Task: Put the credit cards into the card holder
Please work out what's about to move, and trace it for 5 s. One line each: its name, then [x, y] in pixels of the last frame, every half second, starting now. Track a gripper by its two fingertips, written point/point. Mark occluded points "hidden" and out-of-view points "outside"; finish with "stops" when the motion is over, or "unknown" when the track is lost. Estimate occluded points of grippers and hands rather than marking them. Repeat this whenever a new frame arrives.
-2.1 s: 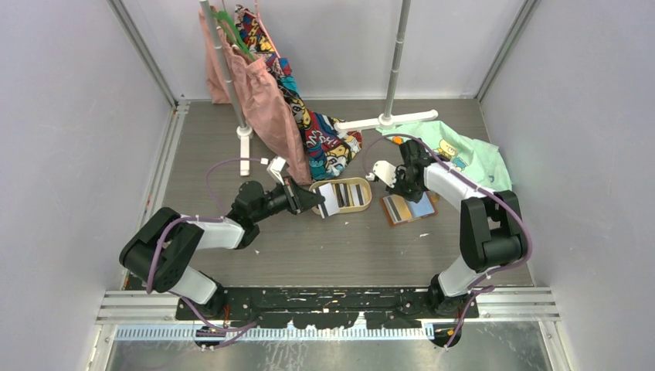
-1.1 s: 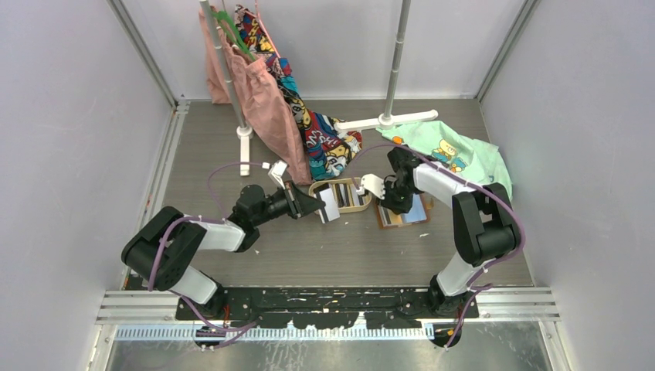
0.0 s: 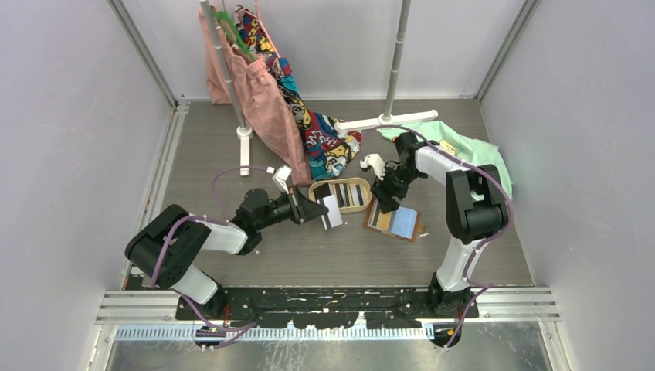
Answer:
brown card holder with blue sleeves: [393, 220] [394, 232] [394, 232] [393, 232] [384, 236] [371, 238] [369, 238] [369, 238] [370, 239] stops
white card with black stripe: [332, 211] [327, 222] [343, 227] [360, 231] [370, 234] [360, 237] [361, 236] [364, 237] [367, 237] [371, 237] [376, 239]
robot's left gripper: [327, 209]/[327, 209] [323, 219]/[323, 219] [346, 235]/[347, 235] [365, 230]/[365, 230] [367, 232]/[367, 232] [355, 236]/[355, 235] [356, 234]/[356, 234] [359, 235]/[359, 235] [362, 237]/[363, 236] [365, 237]/[365, 237] [370, 236]/[370, 235]
robot's right gripper: [382, 212]/[387, 197] [364, 234]/[363, 223] [393, 213]/[395, 196] [418, 222]/[418, 208] [407, 231]/[403, 219] [396, 234]/[394, 224] stops

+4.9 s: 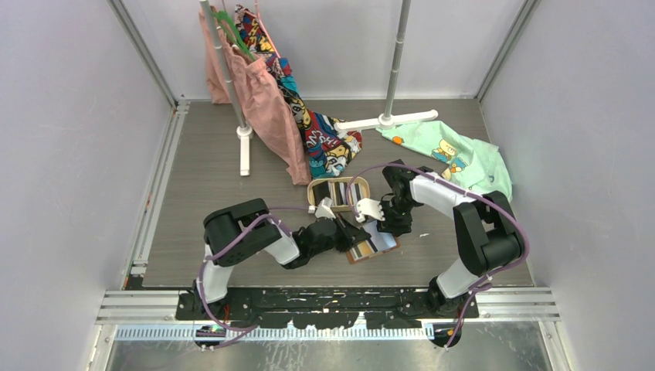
robot's left gripper: [369, 236]/[370, 235] [371, 236]/[372, 235] [371, 237]/[373, 235] [372, 237]/[373, 236] [372, 237]/[373, 235] [371, 236]/[373, 235] [366, 233]/[368, 232] [332, 210]/[345, 214] [328, 225]/[340, 231] [349, 241]/[356, 244] [356, 243]/[362, 246]
robot's right gripper: [395, 236]/[392, 224] [396, 228]/[394, 211] [368, 250]/[367, 248] [364, 251]/[364, 250] [373, 244]/[372, 243] [381, 237]/[381, 237] [388, 228]/[387, 217] [385, 224]/[389, 218] [388, 227]/[394, 222] [386, 228]/[392, 224] [382, 228]/[385, 226]

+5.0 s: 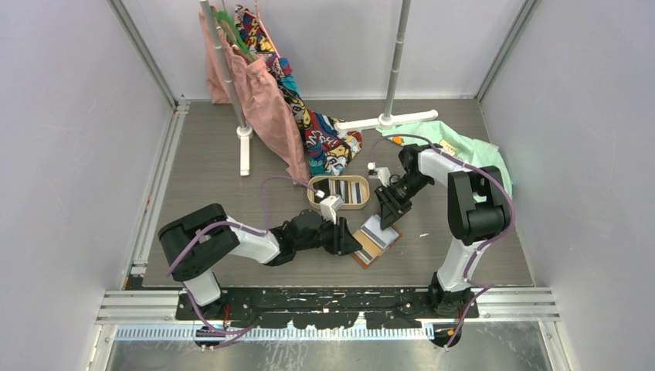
robot's left gripper: [356, 243]/[362, 246] [357, 244]/[362, 246] [356, 243]/[362, 246] [353, 242]/[360, 244] [349, 240]/[357, 242] [337, 241]/[347, 244] [316, 220]/[327, 223] [293, 199]/[312, 201] [296, 203]/[313, 203] stops
robot's right gripper: [381, 228]/[385, 226] [377, 231]/[380, 229] [371, 237]/[373, 235] [367, 241]/[369, 238] [370, 236]/[371, 235] [377, 223]/[377, 223] [392, 210]/[397, 206] [351, 171]/[365, 157] [338, 179]/[355, 177] [340, 182]/[353, 184] [339, 186]/[352, 188]

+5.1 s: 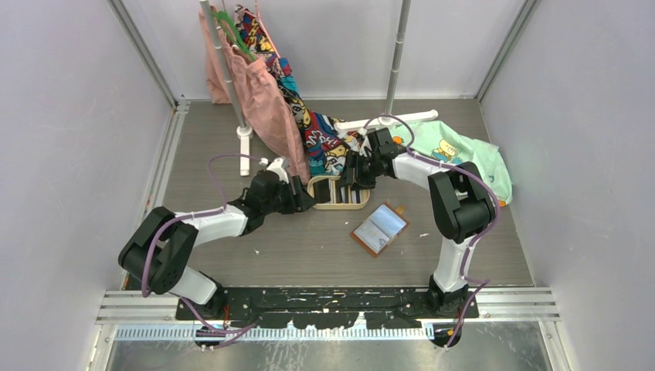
robot's right gripper: [338, 186]/[351, 188] [337, 186]/[349, 189] [333, 184]/[344, 187] [331, 181]/[339, 185] [328, 183]/[334, 187] [324, 187]/[331, 191] [331, 186]/[337, 190] [340, 185]/[345, 188] [349, 188]/[349, 188] stops

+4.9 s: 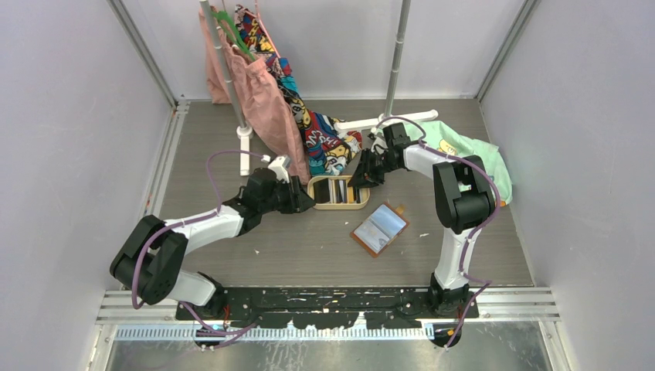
black card: [357, 193] [356, 190] [359, 180] [354, 180] [347, 188] [347, 195] [354, 200] [373, 197] [392, 202] [397, 203] [400, 203]
robot's left gripper: [304, 202]/[314, 202] [304, 202]/[314, 202] [311, 206]/[320, 207] [323, 198]/[329, 202] [342, 191]/[344, 195] [347, 201]/[347, 201] [350, 206]/[350, 207] [339, 208]/[347, 220] [371, 241]/[375, 264] [366, 209]/[382, 226] [369, 215]/[385, 229]
robot's right gripper: [349, 185]/[353, 187] [354, 186]/[354, 186] [364, 173]/[364, 173] [358, 177]/[358, 177] [350, 181]/[350, 181] [352, 192]/[354, 187] [352, 192]/[352, 192] [378, 187]/[378, 187] [394, 196]/[394, 196] [400, 194]/[400, 194] [404, 194]/[404, 194]

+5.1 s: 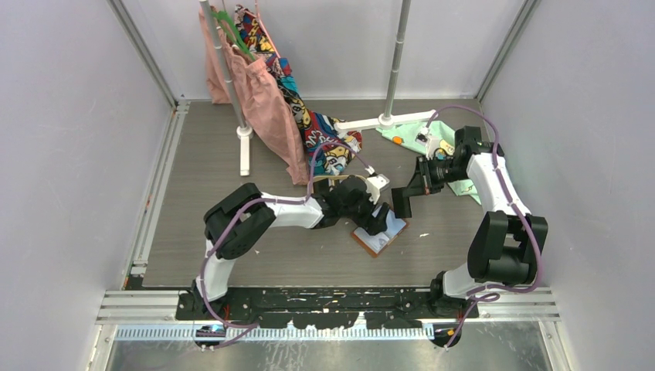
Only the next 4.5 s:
brown card holder with blue sleeves: [380, 230] [385, 240] [386, 241] [386, 241] [386, 241] [387, 241] [386, 236] [385, 226] stops
black card: [401, 203] [410, 203] [409, 205] [405, 210] [401, 214] [397, 217] [398, 217] [398, 217] [395, 215] [390, 212]
robot's left gripper: [372, 215]/[387, 229] [383, 223]/[395, 238] [374, 205]/[388, 222] [342, 209]/[359, 229] [348, 247]/[361, 254] [355, 248]/[368, 257] [372, 244]/[378, 265] [376, 231]/[382, 247] [368, 227]/[377, 245] [354, 224]/[367, 231]
robot's right gripper: [404, 194]/[404, 194] [413, 194]/[413, 194] [411, 197]/[411, 197] [408, 201]/[408, 201] [405, 205]/[405, 205] [400, 209]/[400, 209] [401, 208]/[401, 208] [401, 209]/[401, 209] [395, 204]/[395, 204] [394, 204]/[394, 204]

